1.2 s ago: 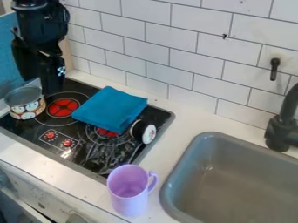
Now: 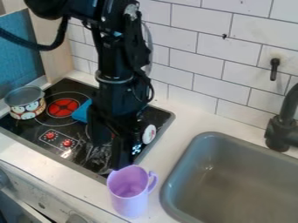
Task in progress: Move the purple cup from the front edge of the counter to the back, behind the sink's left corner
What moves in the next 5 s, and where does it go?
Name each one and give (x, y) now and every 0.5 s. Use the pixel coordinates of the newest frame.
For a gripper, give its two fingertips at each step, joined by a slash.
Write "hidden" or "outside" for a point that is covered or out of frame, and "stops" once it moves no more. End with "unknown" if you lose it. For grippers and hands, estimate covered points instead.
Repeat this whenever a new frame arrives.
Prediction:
purple cup: (130, 191) (130, 191) (130, 191) (130, 192) (143, 179) (167, 137) (177, 119) (183, 118) (189, 118) (190, 119) (186, 122)
black robot gripper: (121, 169)/(101, 145) (129, 181)/(108, 158) (130, 190)/(111, 170) (127, 195)/(113, 182) (133, 175)/(127, 169) (157, 133)/(153, 127) (168, 116)/(163, 111) (175, 115)/(170, 111) (182, 115)/(177, 112) (182, 116)/(177, 113) (178, 119)/(172, 115)

